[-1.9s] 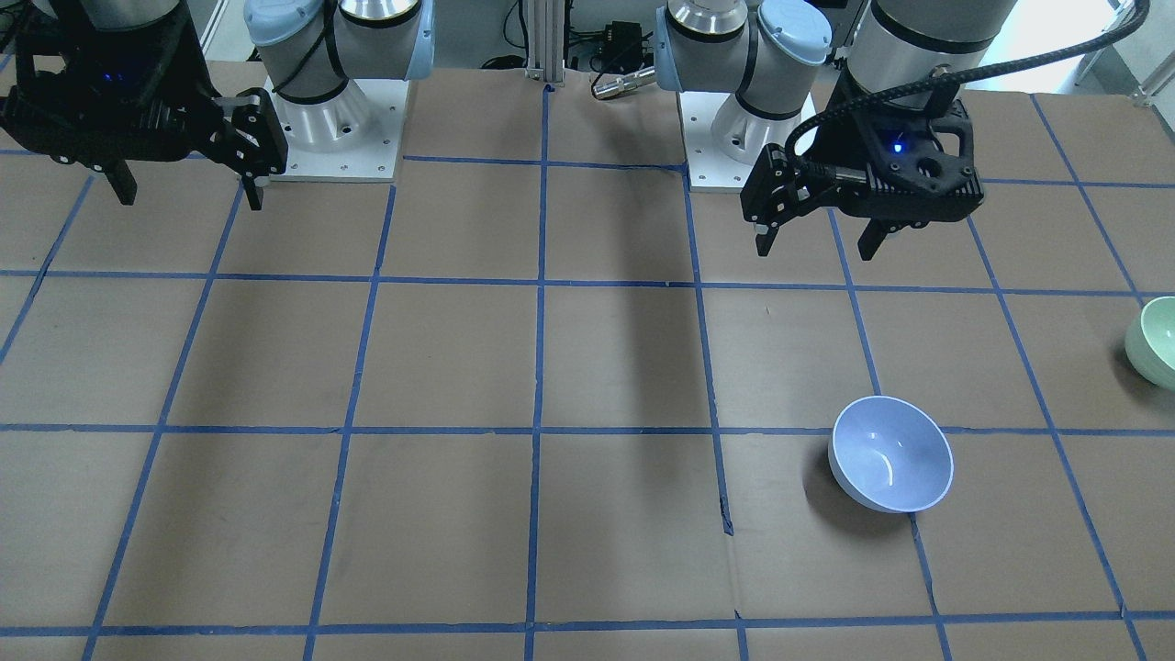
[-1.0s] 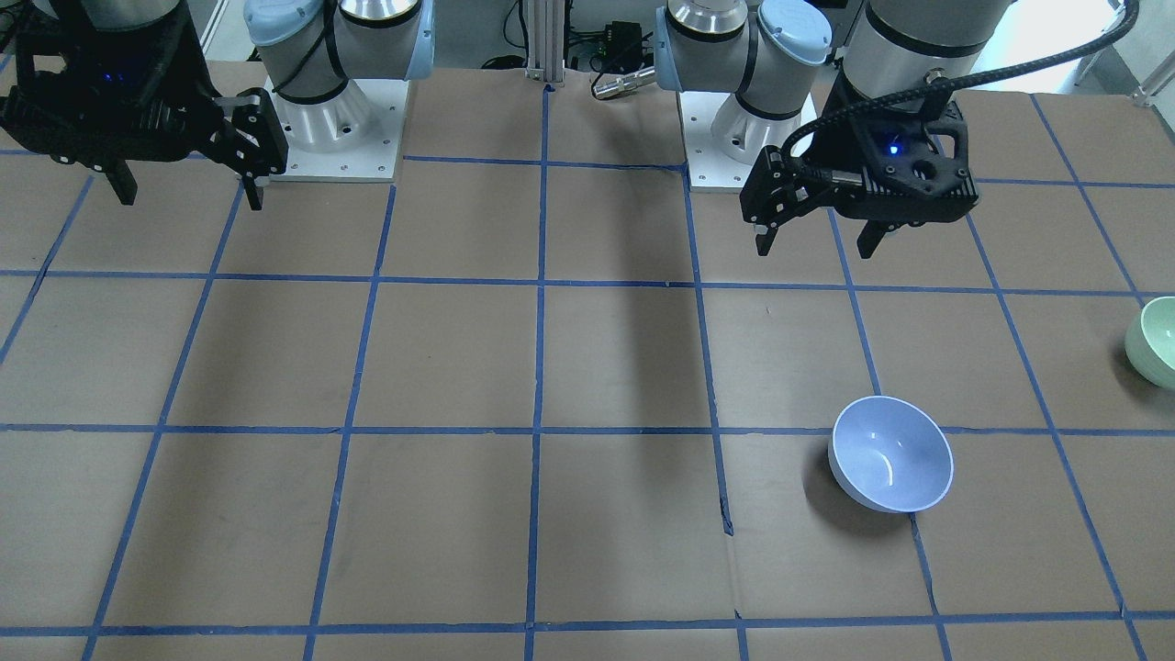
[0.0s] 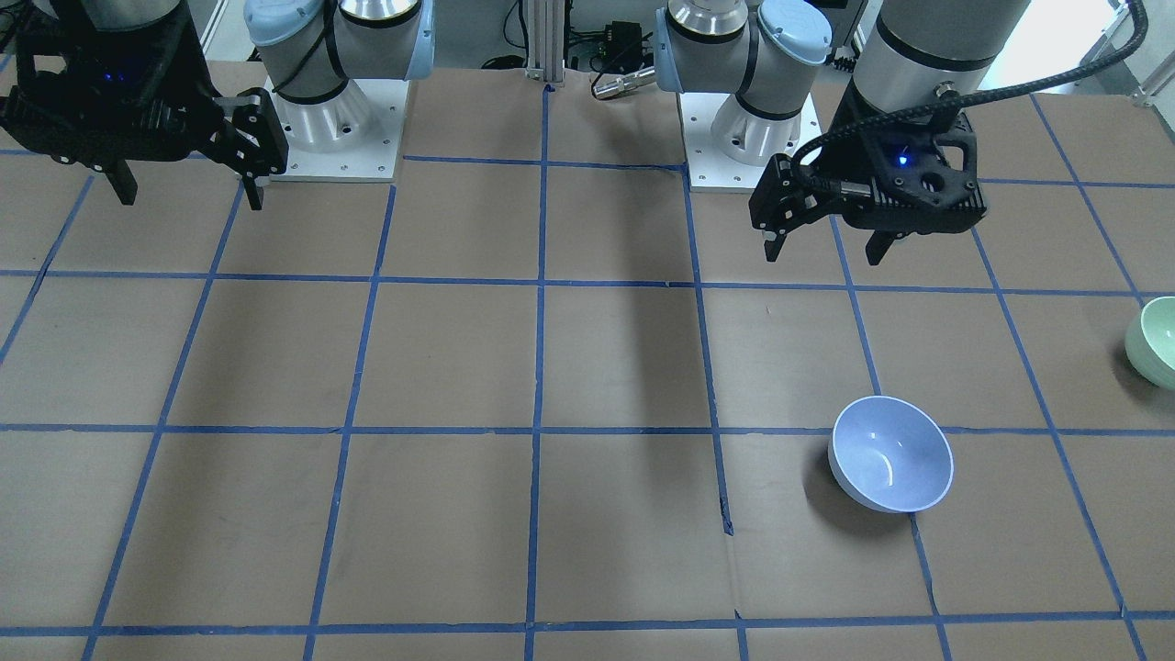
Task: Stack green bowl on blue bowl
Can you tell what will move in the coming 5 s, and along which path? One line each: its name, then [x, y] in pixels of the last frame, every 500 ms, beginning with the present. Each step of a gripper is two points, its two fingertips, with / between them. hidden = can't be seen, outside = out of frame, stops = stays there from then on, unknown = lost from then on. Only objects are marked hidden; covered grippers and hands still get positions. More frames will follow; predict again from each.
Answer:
robot's left gripper: [865, 260]/[772, 256] [925, 262]/[831, 249] [1021, 268]/[931, 246] [1129, 264]/[1047, 233] [1173, 268]/[1099, 234] [1171, 259]/[1109, 223] outside/[1145, 240] outside/[1143, 266] [1173, 321]/[1133, 276] [1170, 328]/[1133, 283] [1157, 326]/[1134, 296]

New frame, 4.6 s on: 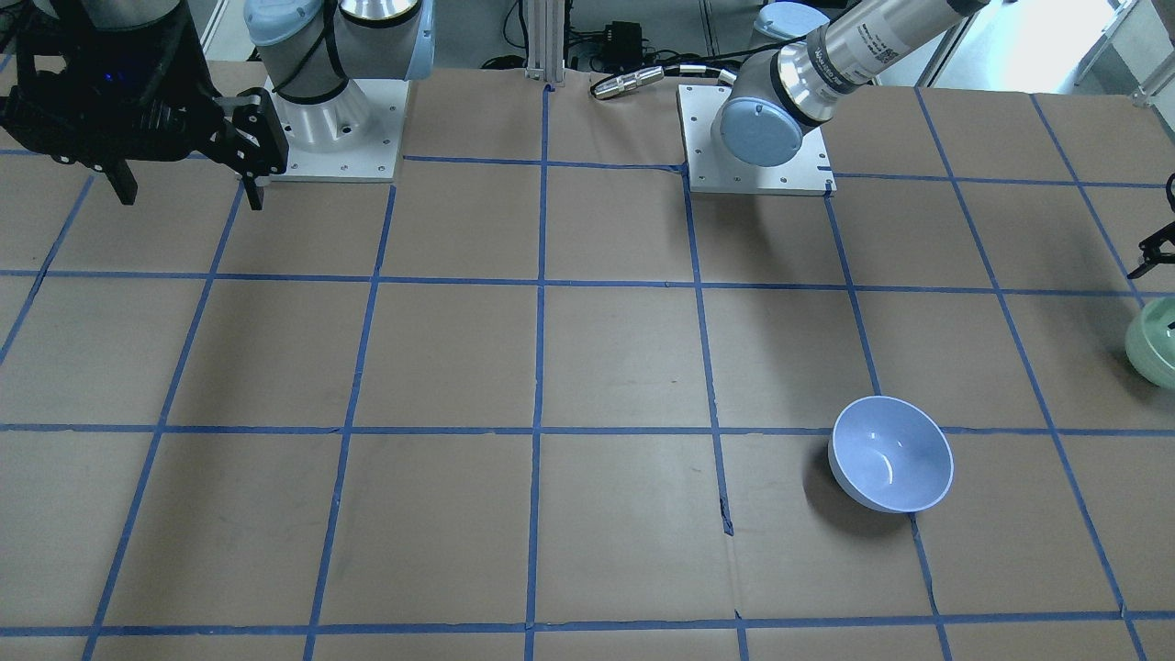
green bowl: [1173, 342] [1173, 342] [1173, 342] [1173, 342] [1173, 343] [1170, 348] [1149, 377] [1128, 407] [1083, 428] [980, 431] [928, 436]
robot's left gripper: [1168, 329]/[1132, 284] [1155, 324]/[1136, 300] [1150, 314]/[1148, 312] [1150, 315]/[1148, 312] [1151, 315]/[1149, 313] [1159, 313]/[1157, 310] outside outside [1037, 378]/[1035, 374] [927, 380]/[926, 377] [905, 383]/[903, 379]

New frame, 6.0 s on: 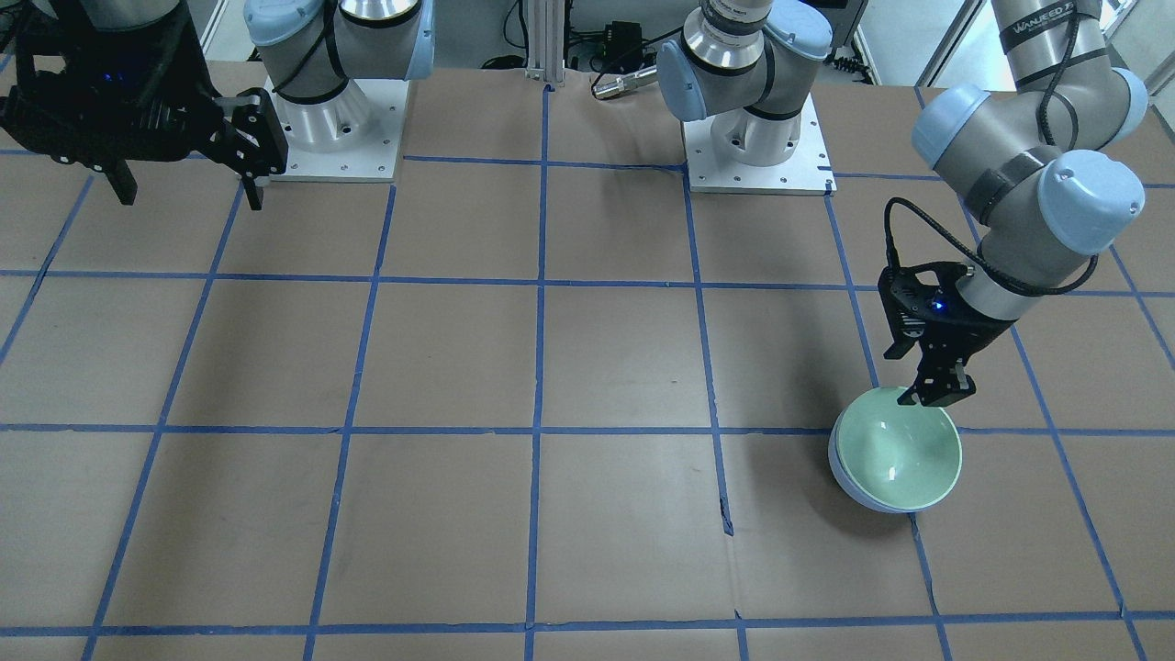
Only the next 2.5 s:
robot's left gripper: [902, 399]/[890, 362] [927, 398]/[896, 336] [908, 359]/[857, 292] [893, 310]/[811, 258] [905, 275]/[811, 247] [877, 246]/[784, 233]

